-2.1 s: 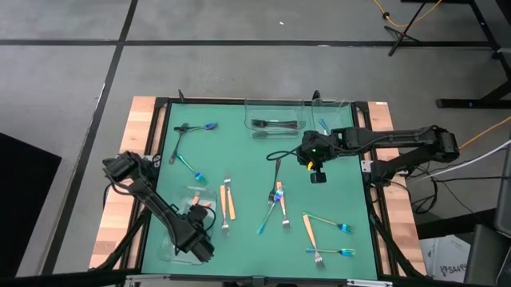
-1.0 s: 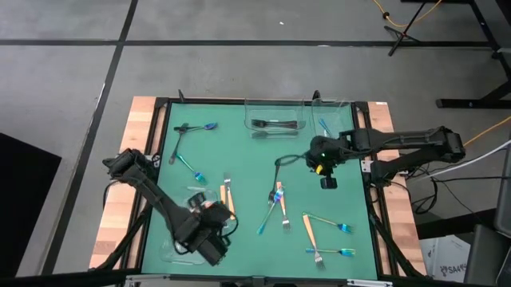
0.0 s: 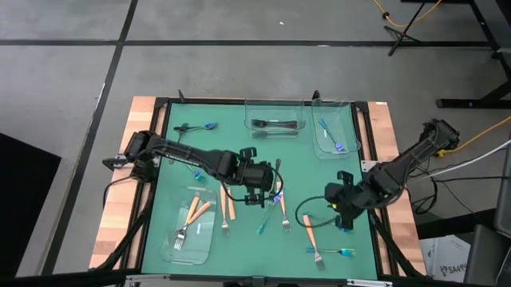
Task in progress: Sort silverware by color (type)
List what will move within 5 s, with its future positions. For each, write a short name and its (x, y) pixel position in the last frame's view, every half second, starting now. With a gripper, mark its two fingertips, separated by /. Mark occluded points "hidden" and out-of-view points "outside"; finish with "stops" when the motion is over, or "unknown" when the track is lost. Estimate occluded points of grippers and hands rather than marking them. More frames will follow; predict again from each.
iridescent fork: (329, 223) (329, 223) (329, 223) (329, 223) (329, 223) (329, 223) (329, 222) (330, 216) (329, 195) (324, 161) (327, 125)
robot's left gripper: (261, 176)/(262, 178) (261, 174)/(262, 176) (261, 174)/(262, 176) (261, 174)/(262, 176) (261, 174)/(262, 176) (261, 175)/(262, 177) (261, 176)/(261, 178) (248, 178)/(248, 180) (240, 175)/(240, 177) (248, 177)/(248, 179) (253, 177)/(253, 179)
robot's right gripper: (329, 206)/(329, 203) (333, 220)/(333, 217) (330, 221)/(331, 218) (327, 223)/(328, 219) (325, 224)/(326, 220) (328, 222)/(328, 219) (329, 220)/(329, 219) (331, 216)/(331, 216) (325, 198)/(325, 198) (321, 156)/(321, 156) (323, 122)/(323, 122)

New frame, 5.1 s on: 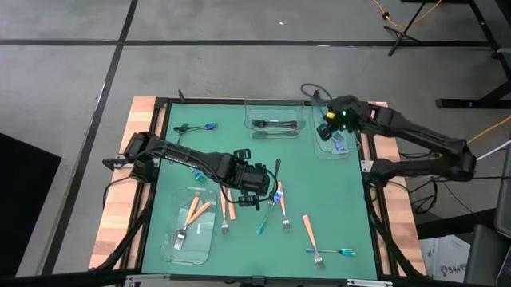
iridescent fork: (327, 118) (334, 116) (335, 118) (334, 122) (331, 127) (331, 131) (330, 134) stops
robot's left gripper: (253, 177)/(253, 178) (255, 172)/(255, 173) (255, 170)/(255, 171) (255, 170)/(255, 171) (255, 170)/(255, 171) (255, 170)/(255, 171) (255, 169)/(255, 171) (251, 156)/(252, 158) (231, 130)/(231, 132) (208, 113)/(209, 114) (189, 125)/(191, 126)
robot's right gripper: (325, 117)/(325, 117) (333, 113)/(333, 113) (335, 118)/(335, 118) (333, 122)/(334, 122) (332, 127)/(332, 127) (332, 129)/(332, 129) (331, 130)/(333, 128) (331, 130)/(333, 128) (334, 122)/(336, 121) (332, 118)/(335, 116) (313, 129)/(315, 127)

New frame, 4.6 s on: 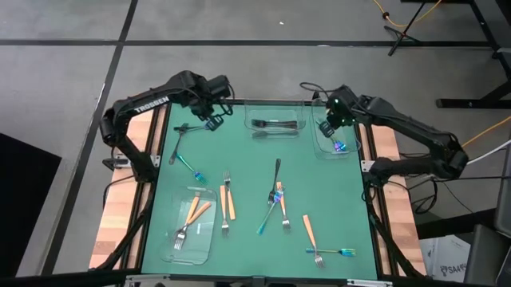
black spoon: (178, 143) (178, 143) (178, 143) (178, 143) (178, 143) (179, 143) (180, 143) (181, 142) (196, 131) (224, 126) (246, 137)
robot's left gripper: (204, 113)/(205, 114) (189, 129)/(190, 130) (178, 140)/(180, 141) (178, 143)/(180, 144) (178, 141)/(183, 144) (179, 142)/(182, 143) (181, 140)/(182, 141) (184, 142)/(184, 142) (196, 130)/(197, 130) (230, 119)/(230, 119) (250, 136)/(250, 136)
robot's right gripper: (329, 120)/(332, 118) (311, 132)/(313, 129) (307, 137)/(309, 134) (307, 136)/(309, 133) (307, 137)/(309, 133) (307, 137)/(309, 133) (307, 137)/(309, 133) (307, 137)/(309, 133) (305, 135)/(307, 132) (291, 129)/(292, 126) (282, 131)/(283, 127)

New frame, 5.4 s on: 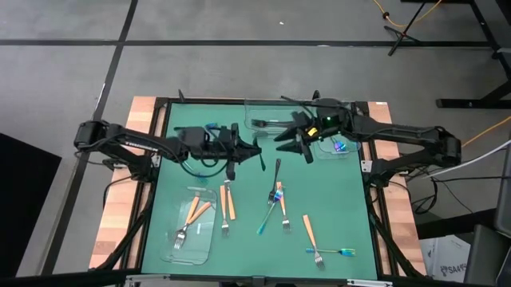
black spoon: (259, 152) (263, 155) (263, 155) (263, 155) (263, 154) (263, 152) (265, 150) (269, 132) (272, 99) (275, 101) (276, 111)
robot's left gripper: (261, 150)/(261, 151) (264, 153)/(264, 154) (264, 152)/(264, 153) (264, 152)/(264, 153) (264, 151)/(264, 151) (264, 150)/(264, 151) (264, 147)/(264, 152) (263, 152)/(263, 157) (254, 160)/(255, 165) stops
robot's right gripper: (277, 148)/(275, 141) (271, 165)/(267, 157) (268, 167)/(264, 159) (267, 164)/(266, 161) (266, 163)/(266, 163) (265, 160)/(265, 160) (265, 157)/(265, 157) (276, 137)/(276, 137) (285, 101)/(285, 101) (281, 102)/(281, 102) (281, 116)/(281, 116)

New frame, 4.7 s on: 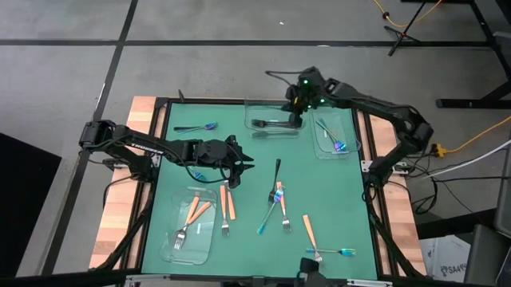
black spoon: (277, 108) (276, 113) (275, 119) (275, 120) stops
robot's left gripper: (254, 161)/(254, 166) (254, 161)/(254, 166) (254, 161)/(255, 166) (254, 161)/(254, 166) (254, 161)/(255, 166) (254, 161)/(255, 166) (253, 158)/(254, 162) (248, 139)/(249, 143) (247, 137)/(248, 141) (243, 144)/(244, 148) (244, 152)/(245, 156)
robot's right gripper: (283, 109)/(283, 109) (281, 118)/(281, 118) (283, 123)/(283, 123) (283, 123)/(283, 123) (283, 124)/(283, 122) (282, 125)/(284, 121) (282, 125)/(284, 121) (283, 117)/(285, 112) (283, 120)/(284, 115) (280, 159)/(278, 153) (279, 178)/(281, 173)

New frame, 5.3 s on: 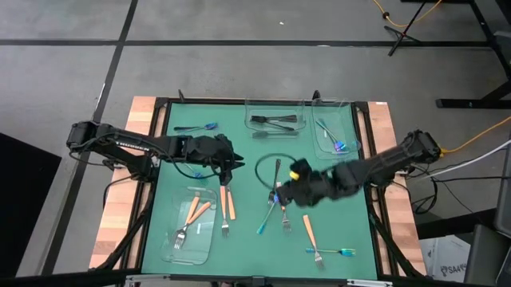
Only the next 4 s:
robot's right gripper: (279, 186)/(284, 184) (275, 205)/(281, 203) (270, 209)/(276, 208) (268, 213)/(273, 211) (266, 210)/(272, 209) (266, 210)/(271, 209) (266, 209)/(270, 208) (267, 206)/(267, 206) (268, 205)/(268, 205)

